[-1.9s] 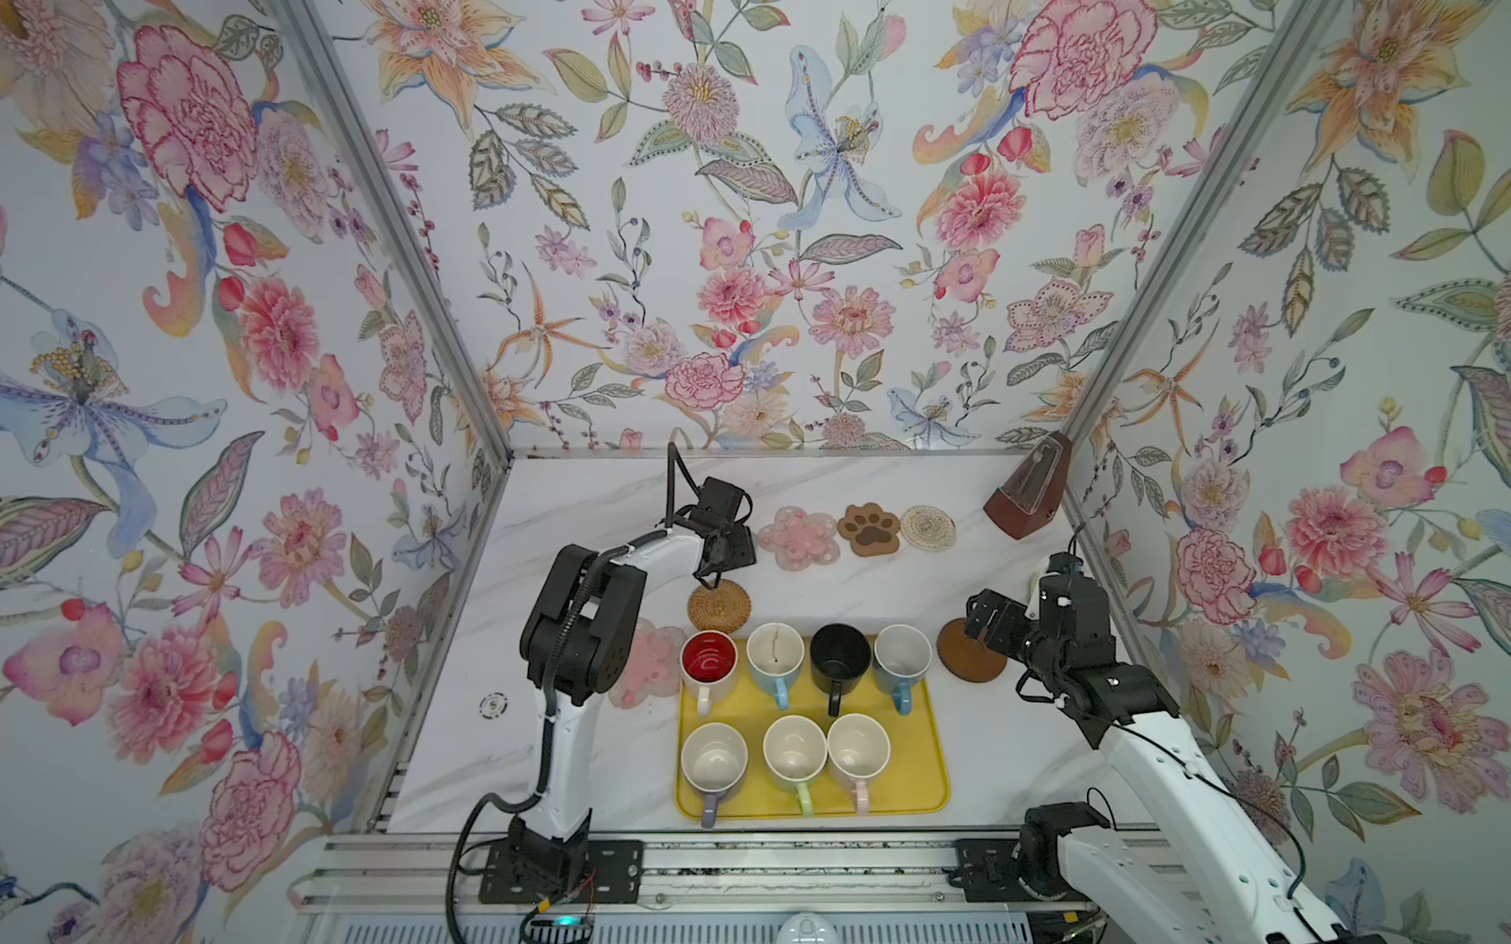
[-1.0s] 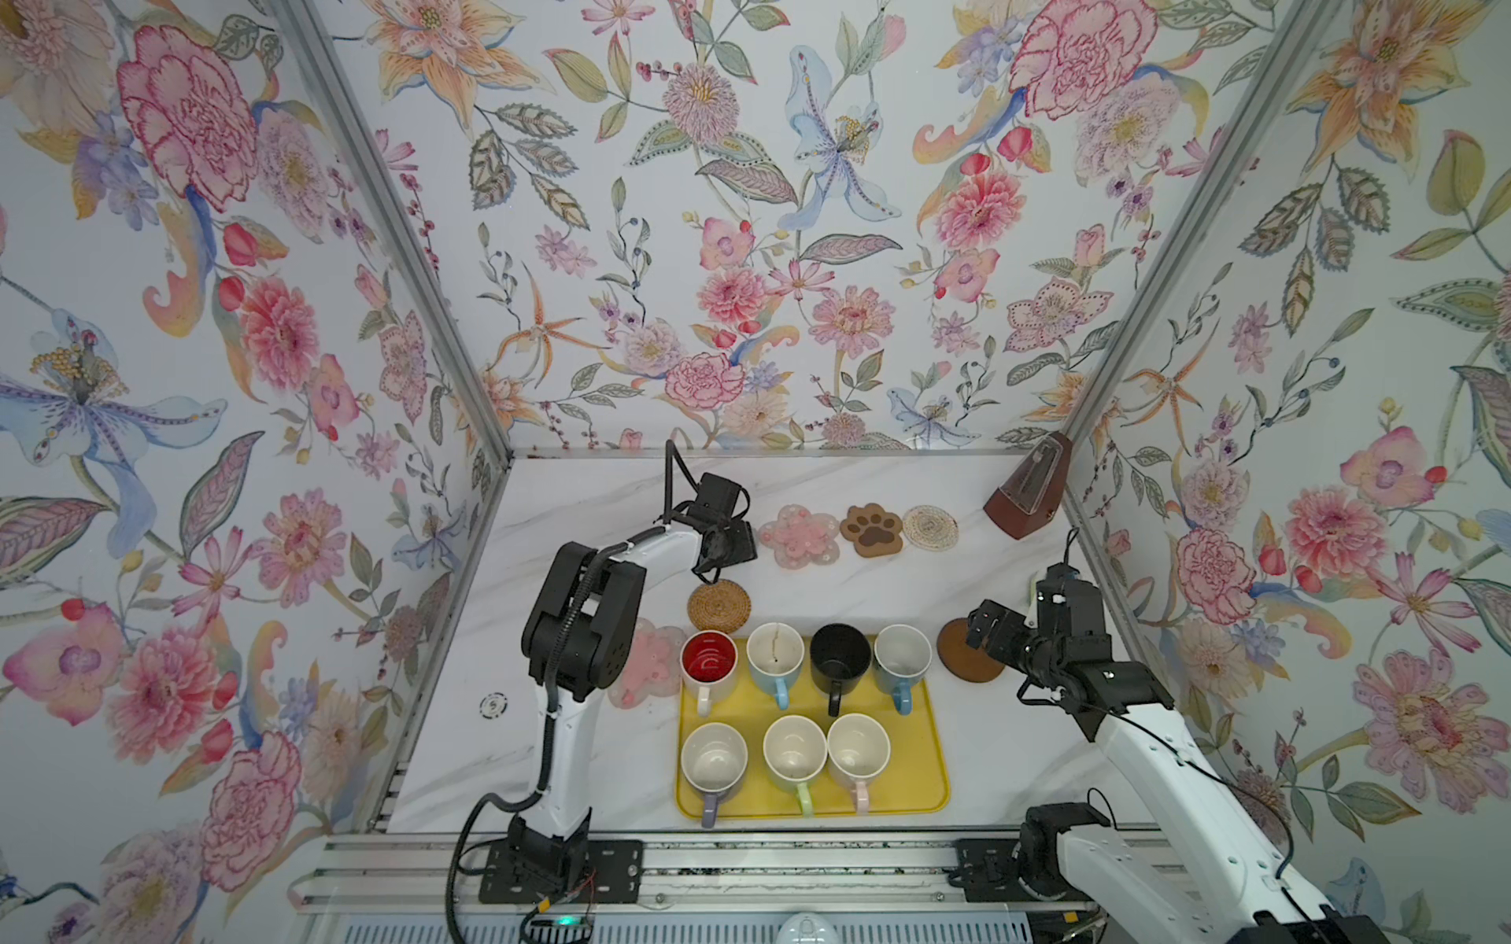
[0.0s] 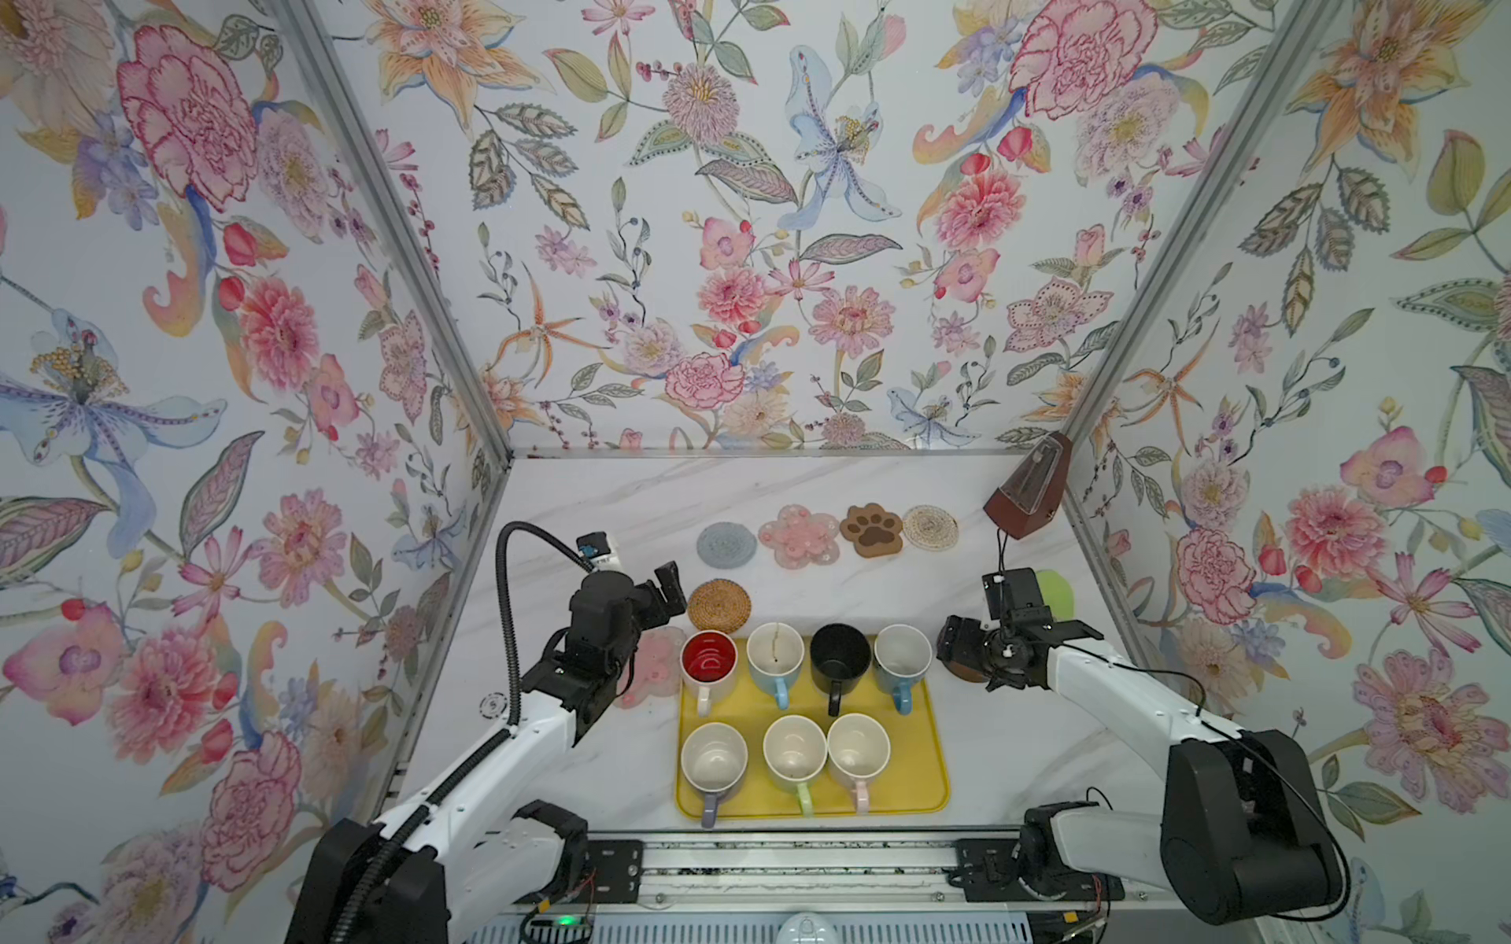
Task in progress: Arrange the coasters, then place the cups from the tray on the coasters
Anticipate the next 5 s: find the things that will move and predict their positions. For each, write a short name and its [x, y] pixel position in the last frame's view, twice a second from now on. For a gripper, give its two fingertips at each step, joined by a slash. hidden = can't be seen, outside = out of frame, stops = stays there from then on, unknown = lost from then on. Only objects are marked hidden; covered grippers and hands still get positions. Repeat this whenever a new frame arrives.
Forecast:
dark brown round coaster: [970, 649] [970, 649] [970, 649] [970, 649] [969, 636] [966, 615] [951, 605] [929, 599] [907, 592] stops
robot's left gripper: [619, 582]/[675, 566] [601, 583]/[658, 564] [599, 585]/[656, 564] [597, 585]/[654, 564] [593, 584]/[649, 562] [587, 586]/[644, 563] [584, 589]/[641, 566] [584, 590]/[640, 565] [583, 595]/[639, 570] [589, 606]/[645, 582] [598, 602]/[654, 579]
robot's right gripper: [939, 645]/[988, 663] [941, 636]/[977, 648] [939, 639]/[969, 648] [937, 638]/[965, 646] [935, 625]/[961, 632] [935, 603]/[959, 610] [925, 584]/[948, 591] [900, 583]/[922, 588] [875, 588]/[896, 592] [862, 588]/[883, 592] [860, 563]/[896, 570]

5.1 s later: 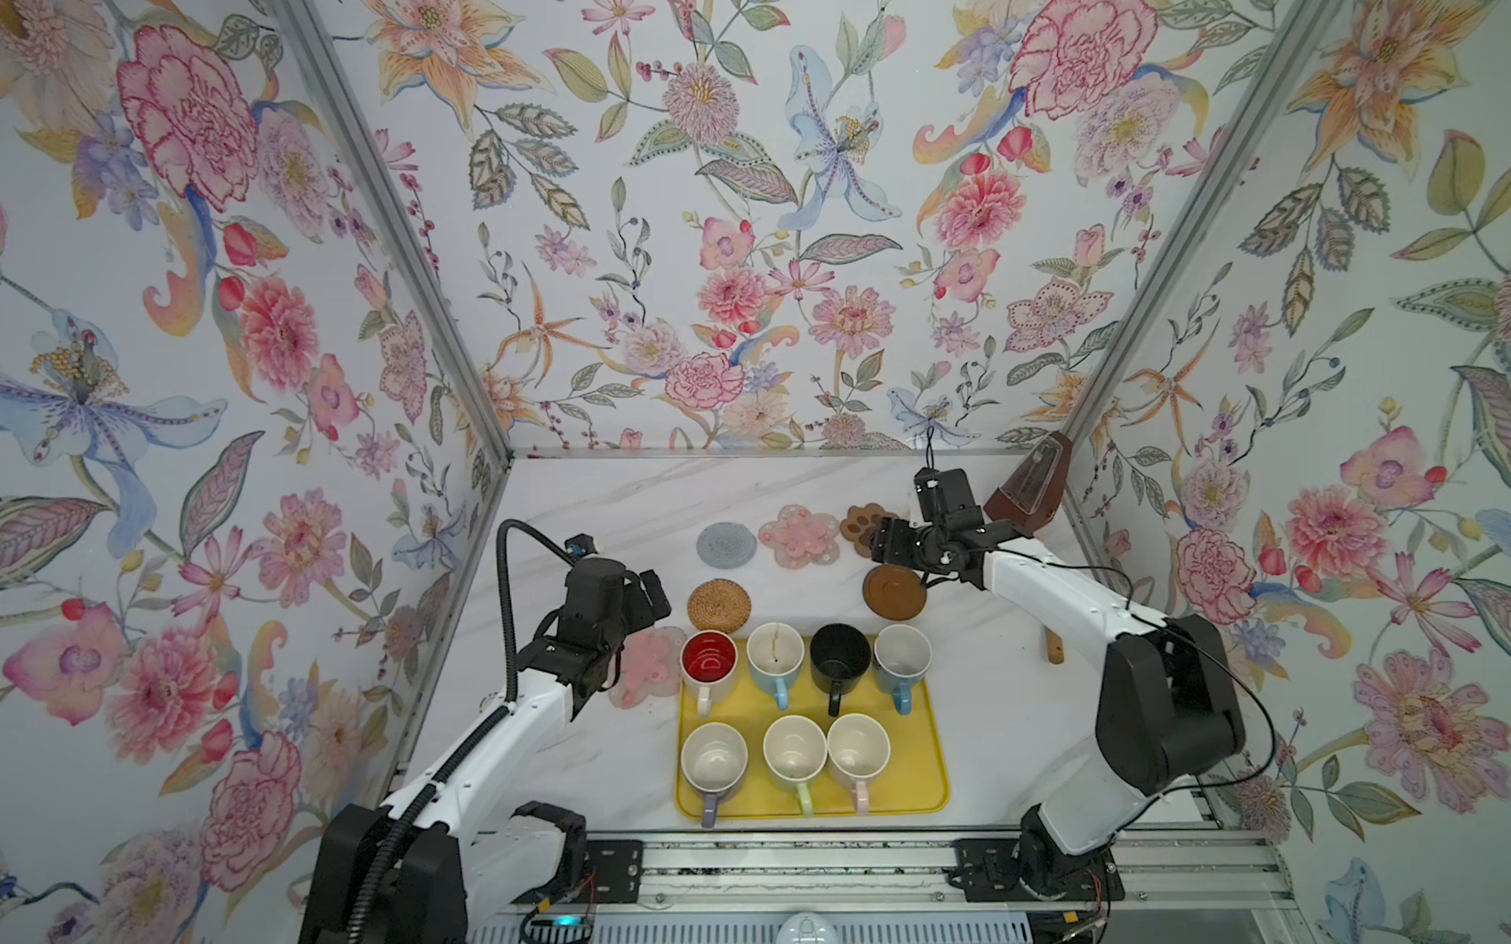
tan woven round coaster: [718, 607] [718, 607] [718, 607] [718, 607] [718, 607] [722, 607] [729, 602] [736, 598] [744, 595] [755, 604] [777, 607]
robot's left gripper: [601, 601]/[657, 580] [621, 599]/[673, 582] [646, 601]/[689, 588] [680, 602]/[719, 595] [695, 601]/[728, 597] [709, 598]/[738, 596] [722, 585]/[746, 583] [725, 579]/[748, 577] [731, 585]/[752, 583] [743, 594]/[765, 592] [765, 594]/[785, 592]
robot's right gripper: [869, 543]/[911, 552] [927, 567]/[985, 580] [938, 566]/[995, 582] [949, 572]/[1006, 591] [956, 574]/[1014, 593] [961, 573]/[1018, 594] stops

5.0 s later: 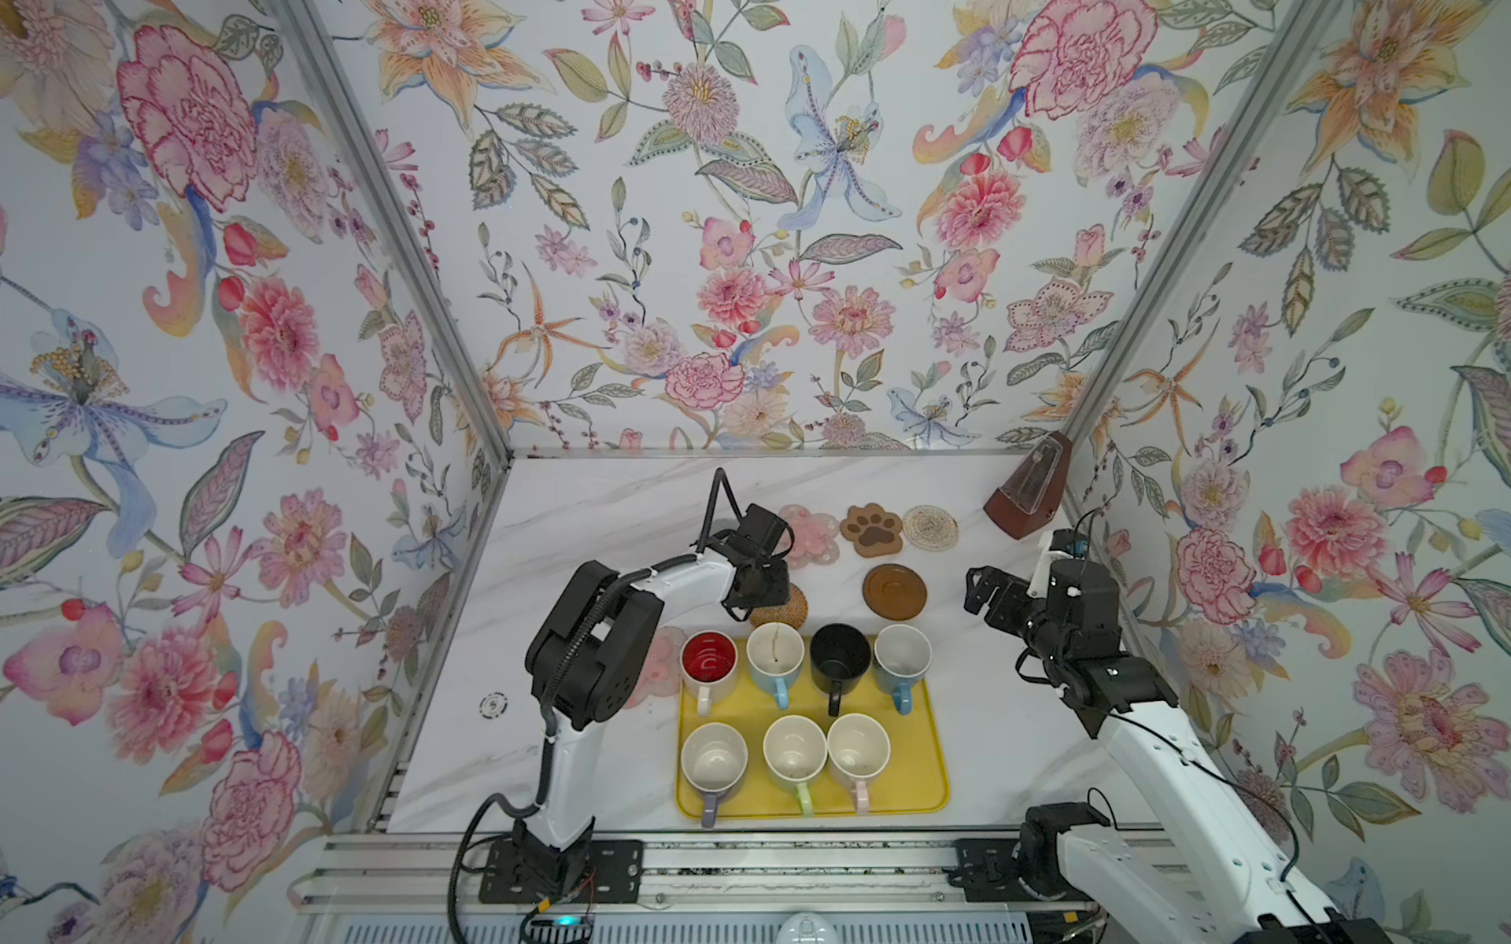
robot's left gripper: [765, 594]/[785, 592] [777, 580]/[796, 577] [784, 573]/[803, 570] [788, 574]/[807, 570] [803, 580]/[822, 576] [791, 559]/[815, 555] [640, 539]/[689, 523] [572, 666]/[627, 640] [590, 712]/[635, 686] [597, 725]/[639, 703] [608, 724]/[646, 706]

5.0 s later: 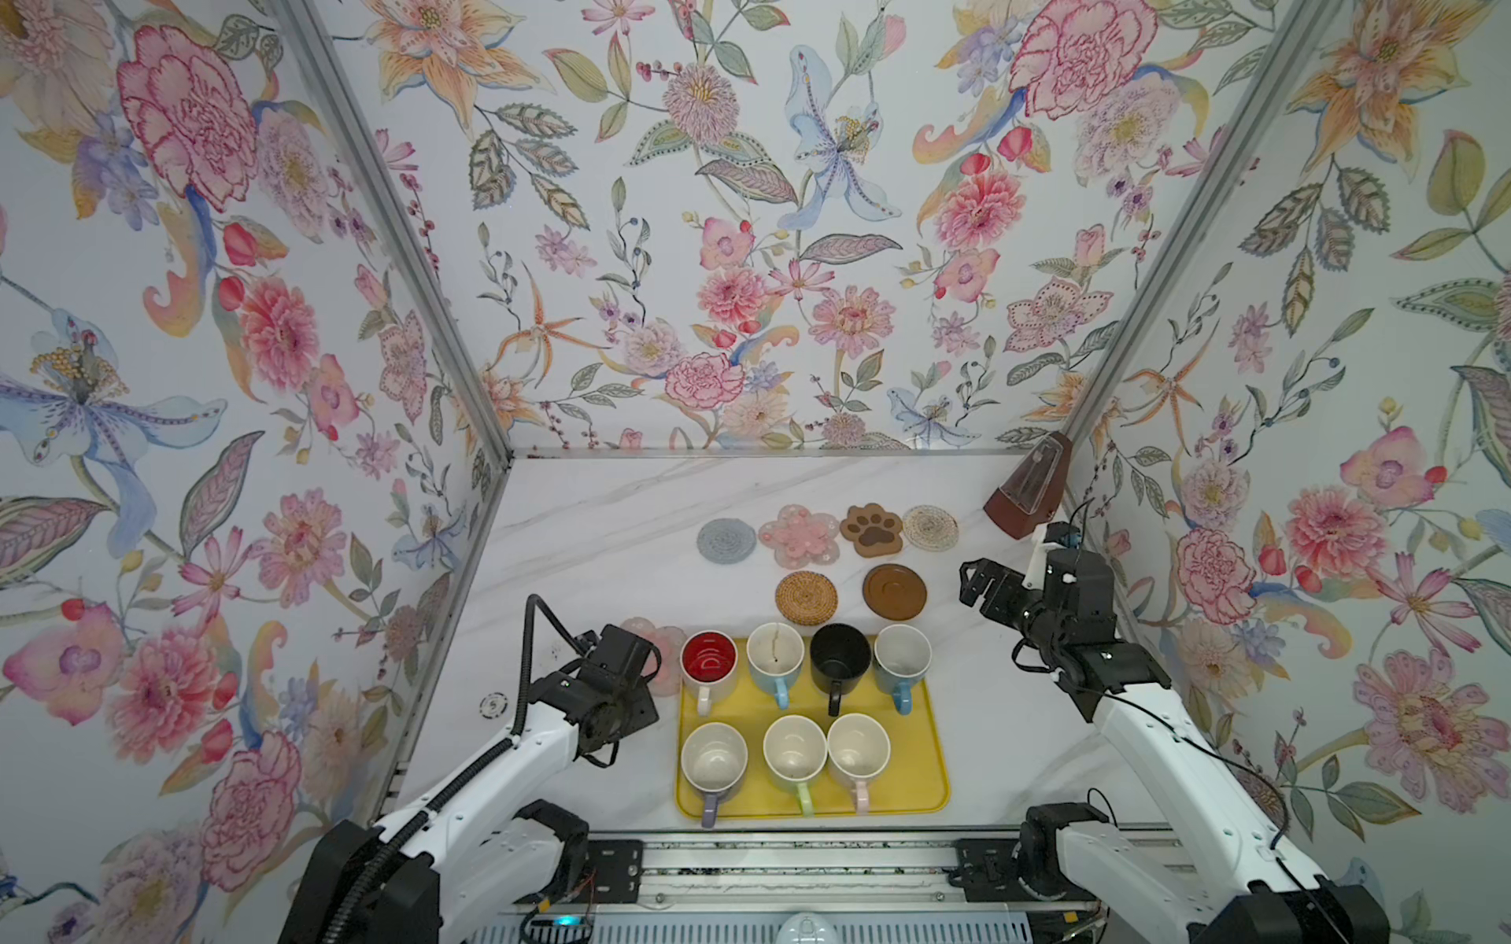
pink flower-shaped coaster: [640, 663] [645, 661] [652, 651] [658, 639] [657, 638] [656, 637] [657, 636] [662, 631] [664, 625] stops
robot's left gripper: [608, 724]/[646, 706] [620, 716]/[649, 702] [621, 698]/[648, 683] [620, 676]/[644, 661] [600, 655]/[631, 634] [616, 674]/[647, 654] [634, 680]/[662, 660] [644, 666]/[667, 650] [636, 645]/[655, 629] [643, 613]/[660, 598] [630, 594]/[650, 579]

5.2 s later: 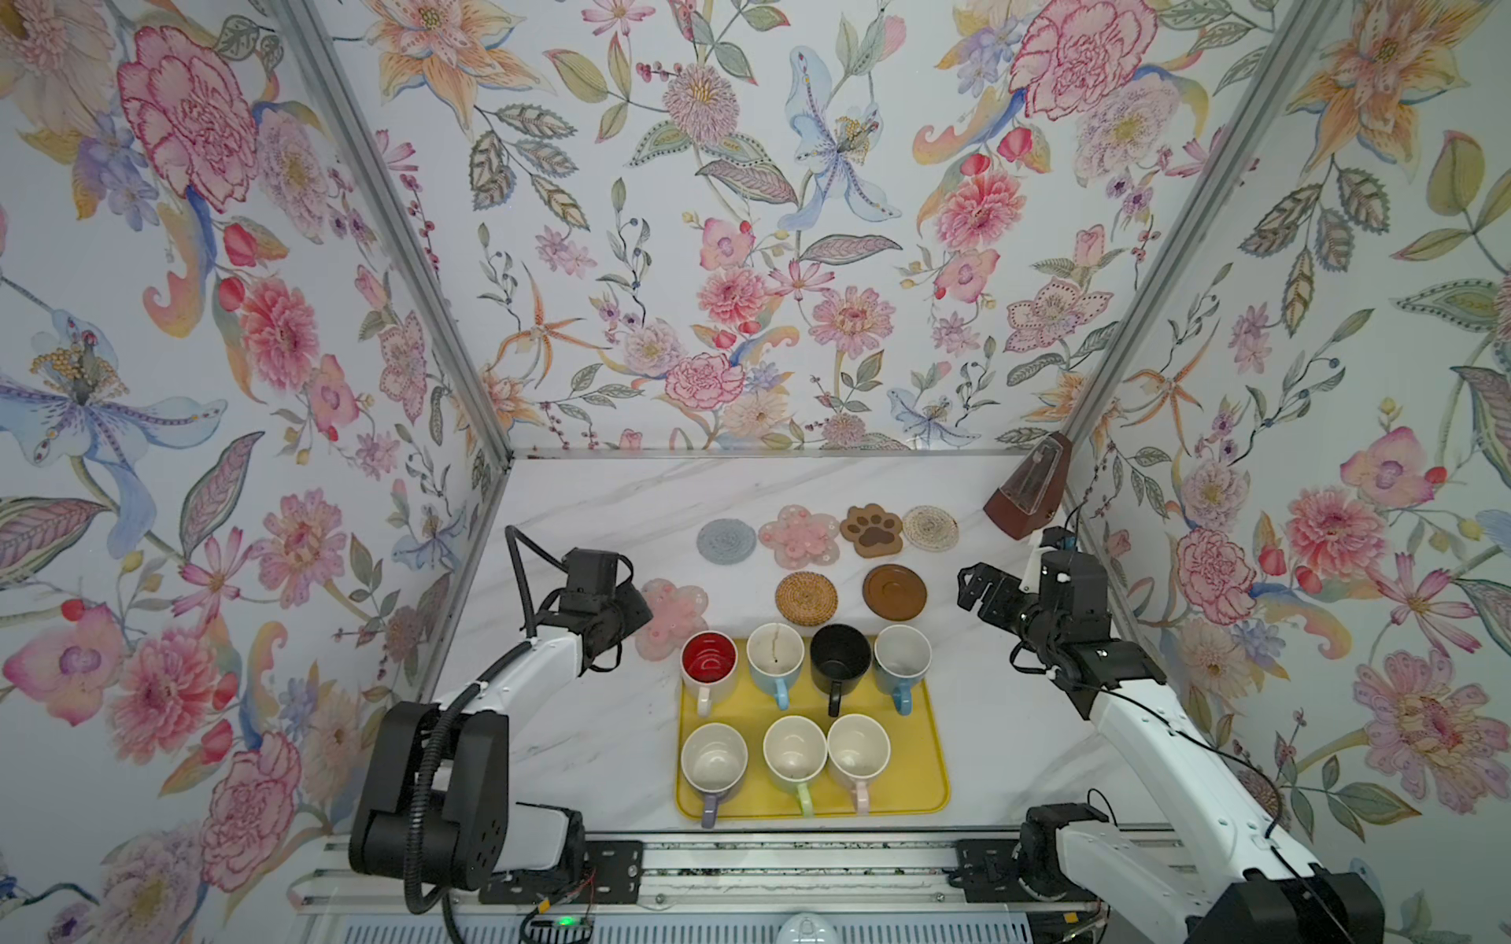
pink flower-shaped coaster: [666, 618] [666, 618] [666, 617] [669, 609] [676, 593] [682, 583] [680, 583] [681, 583] [682, 583] [697, 583] [714, 583]
robot's left gripper: [623, 616]/[645, 601] [636, 661]/[658, 646] [641, 669]/[662, 653] [652, 658]/[667, 644] [665, 630]/[677, 619] [643, 620]/[663, 604] [624, 586]/[651, 574] [626, 587]/[654, 576] [632, 586]/[659, 575] [645, 584]/[670, 573] [669, 586]/[694, 575]

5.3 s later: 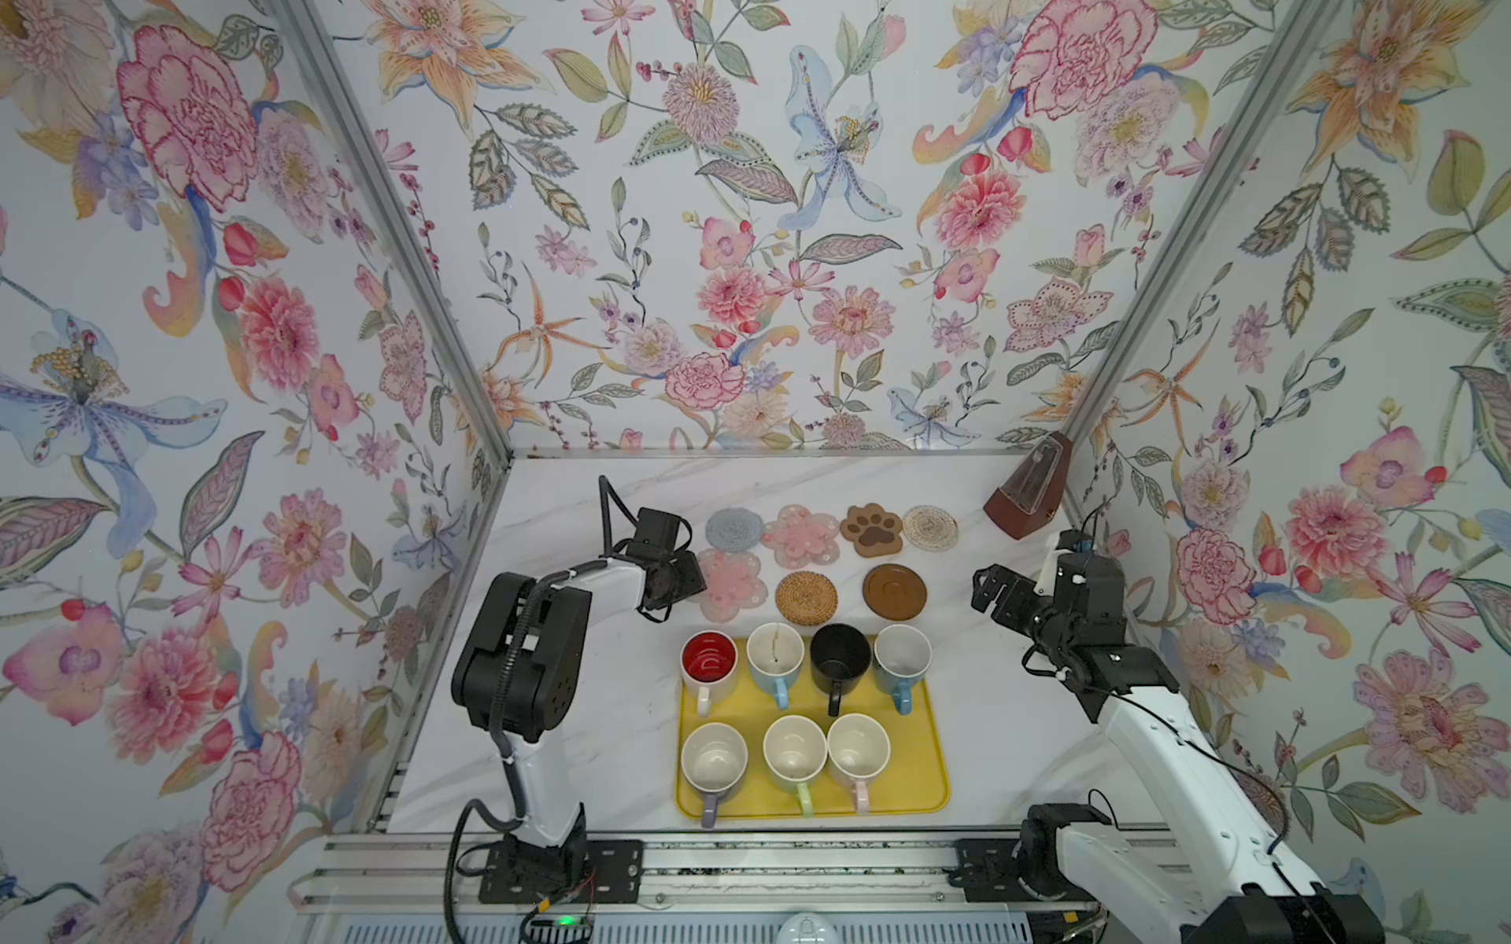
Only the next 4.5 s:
robot's left gripper: [680, 587]/[704, 577] [690, 589]/[714, 579] [662, 566]/[703, 550] [587, 565]/[646, 547] [570, 584]/[629, 563] [566, 586]/[625, 564] stops
robot's right gripper: [976, 575]/[1032, 601] [977, 575]/[1032, 600] [974, 589]/[1029, 614] [938, 609]/[996, 628] [903, 661]/[964, 673] [891, 690]/[945, 696] [892, 697]/[930, 702] [901, 700]/[926, 702] stops

